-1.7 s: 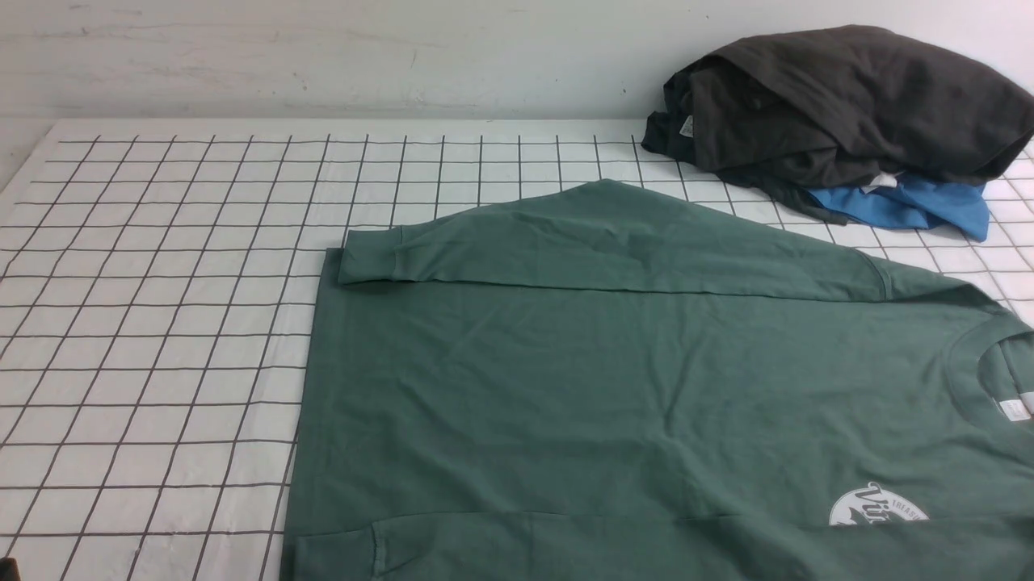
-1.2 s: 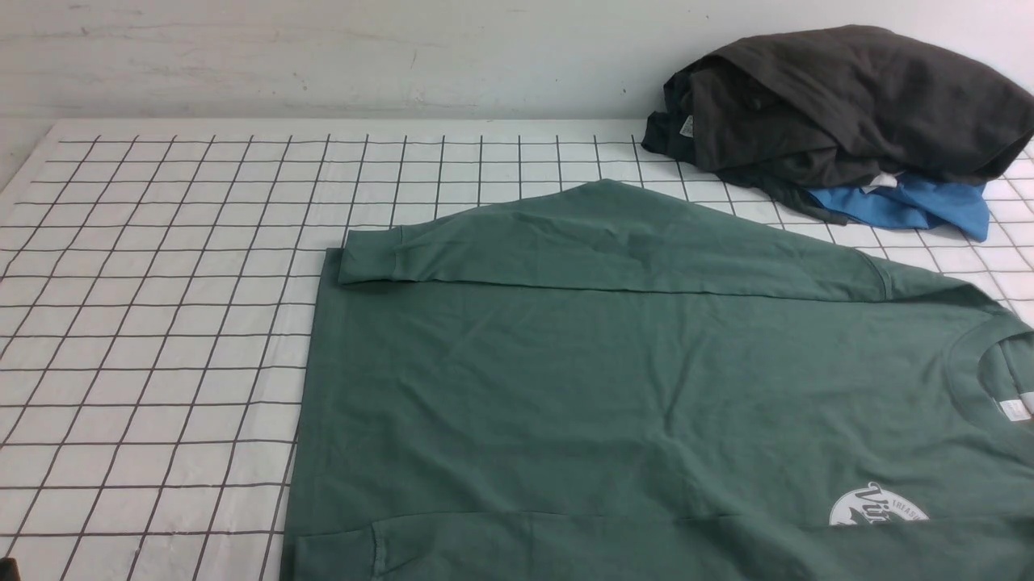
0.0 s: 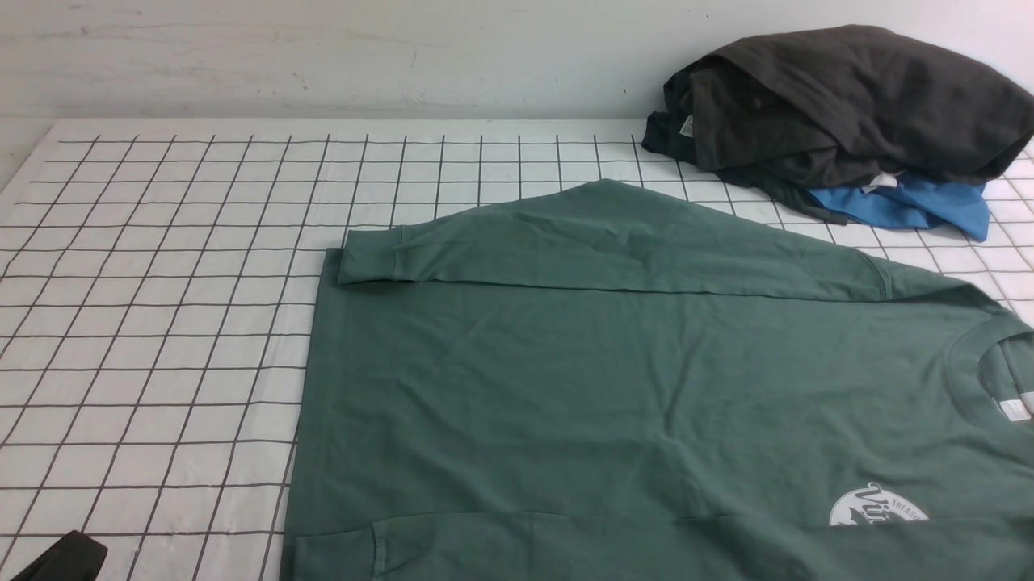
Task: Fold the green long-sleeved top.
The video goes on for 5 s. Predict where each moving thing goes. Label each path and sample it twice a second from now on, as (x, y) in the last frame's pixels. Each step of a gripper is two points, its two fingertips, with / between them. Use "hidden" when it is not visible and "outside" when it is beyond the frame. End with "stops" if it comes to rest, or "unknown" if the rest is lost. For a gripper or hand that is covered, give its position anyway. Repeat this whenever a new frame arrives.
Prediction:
robot's left gripper: (88, 563)/(88, 563) (102, 542)/(102, 542) (72, 536)/(72, 536) (263, 578)/outside (323, 525)/(372, 570) (348, 567)/(365, 579) (379, 473)/(382, 475) (361, 404)/(365, 406) (327, 289)/(377, 304) (357, 271)/(405, 277) (368, 274)/(389, 277)
robot's right gripper: outside outside outside (960, 535)/(960, 535) (955, 515)/(955, 515) (950, 506)/(950, 506) (950, 498)/(950, 498) (996, 474)/(996, 474) (917, 355)/(917, 355) (879, 350)/(879, 350) (876, 345)/(876, 345)

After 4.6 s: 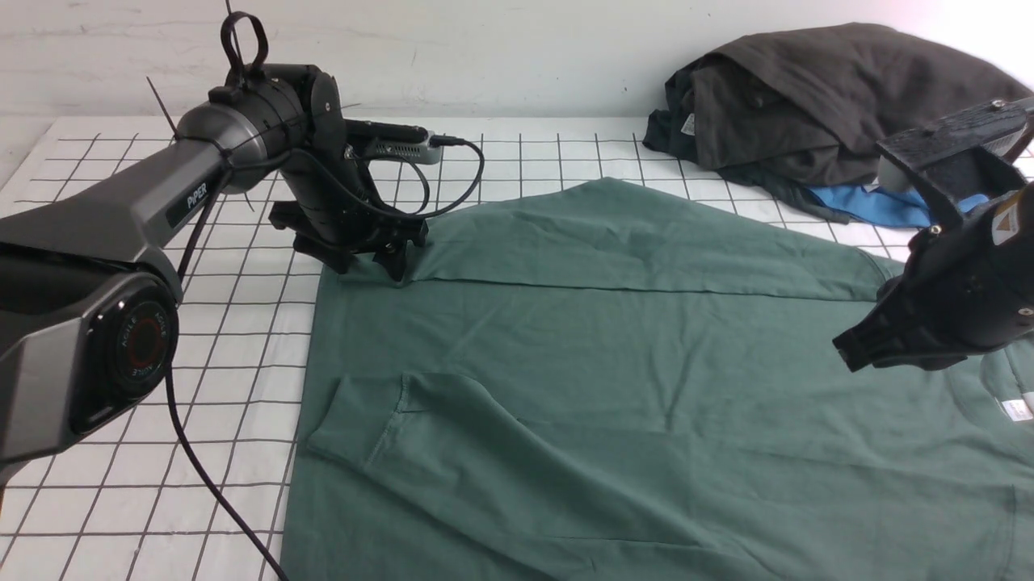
green long-sleeved top: (659, 408) (659, 408) (658, 408) (655, 426) (654, 431) (654, 431) (654, 431) (654, 431) (654, 431) (654, 431) (646, 434)
robot's left gripper: (359, 271)/(406, 276) (376, 275)/(384, 276) (366, 252)/(371, 253) (321, 417)/(326, 418) (319, 484)/(363, 501) outside outside outside outside outside outside
robot's right gripper: (879, 350)/(879, 350) (876, 345)/(876, 345) (873, 339)/(873, 339) (872, 362)/(872, 362) (882, 386)/(882, 386) (837, 543)/(837, 543) outside stops

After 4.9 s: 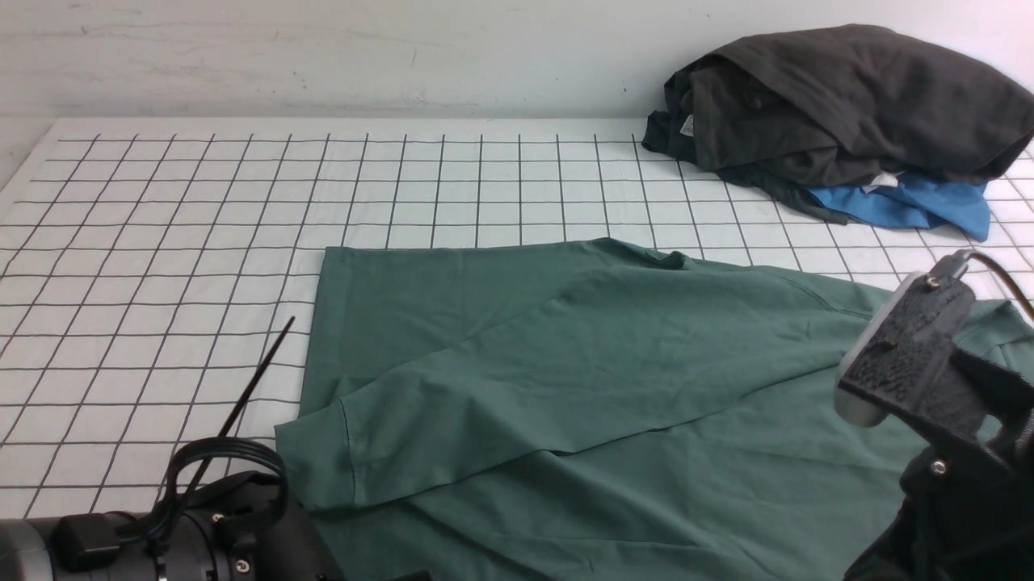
green long-sleeved top: (654, 431) (615, 444) (590, 453) (588, 455) (588, 455) (588, 453) (586, 435) (580, 399) (576, 382) stops
robot's left gripper: outside outside outside outside outside outside (169, 452)/(171, 455) (225, 302)/(227, 304) (242, 289)/(244, 291) (250, 284)/(264, 297) (202, 221)/(247, 244)
robot's right gripper: outside outside outside outside outside outside (889, 426)/(891, 423) (808, 322)/(809, 319) (763, 299)/(764, 297) (750, 298)/(765, 283) (670, 293)/(686, 274)

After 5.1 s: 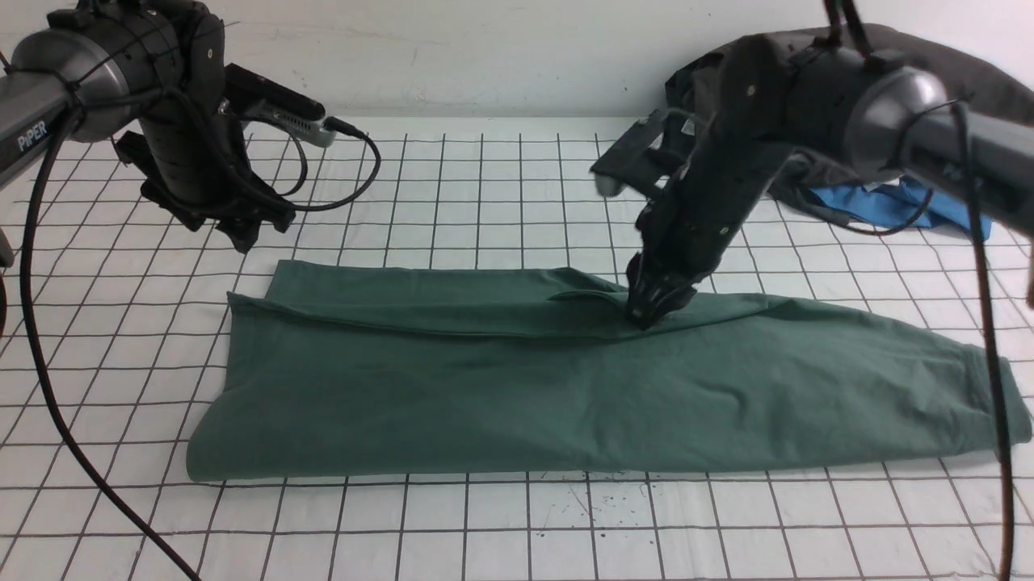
green long-sleeved top: (575, 378) (575, 377) (575, 373) (575, 371) (576, 371) (579, 371) (582, 371) (621, 354) (617, 342) (522, 369) (517, 378)
robot's left gripper: (210, 228)/(252, 247) (262, 255)/(262, 255) (265, 258)/(265, 258) (300, 268)/(300, 268) (388, 292)/(388, 292) (399, 295)/(399, 295) (397, 294)/(397, 294) (346, 196)/(346, 196) outside (101, 121)/(101, 121) outside
robot's right gripper: (637, 321)/(646, 307) (617, 338)/(617, 337) (632, 258)/(632, 258) (704, 150)/(704, 150) (1002, 314)/(1002, 314) (961, 390)/(1031, 398) (957, 404)/(1013, 410) outside (762, 107)/(767, 104) (403, 288)/(409, 285) (349, 324)/(392, 307)

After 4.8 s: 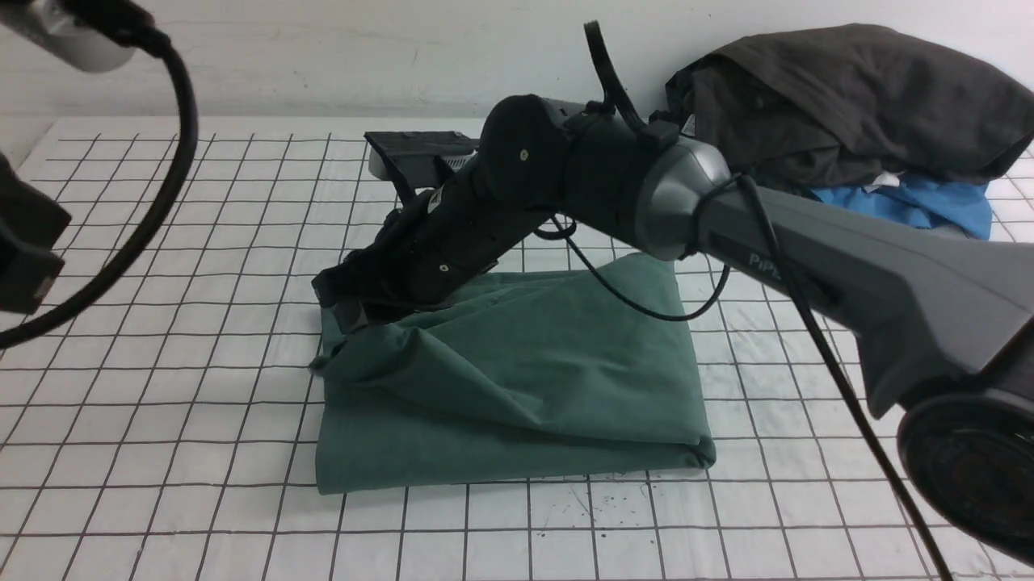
robot's left gripper: (41, 231)/(41, 231) outside outside outside outside stops
robot's right gripper: (338, 322)/(367, 315) (476, 328)/(492, 319) (416, 411)/(416, 411) (513, 207)/(513, 207) (809, 252)/(809, 252) (859, 341)/(859, 341) (836, 311)/(836, 311) outside outside stops

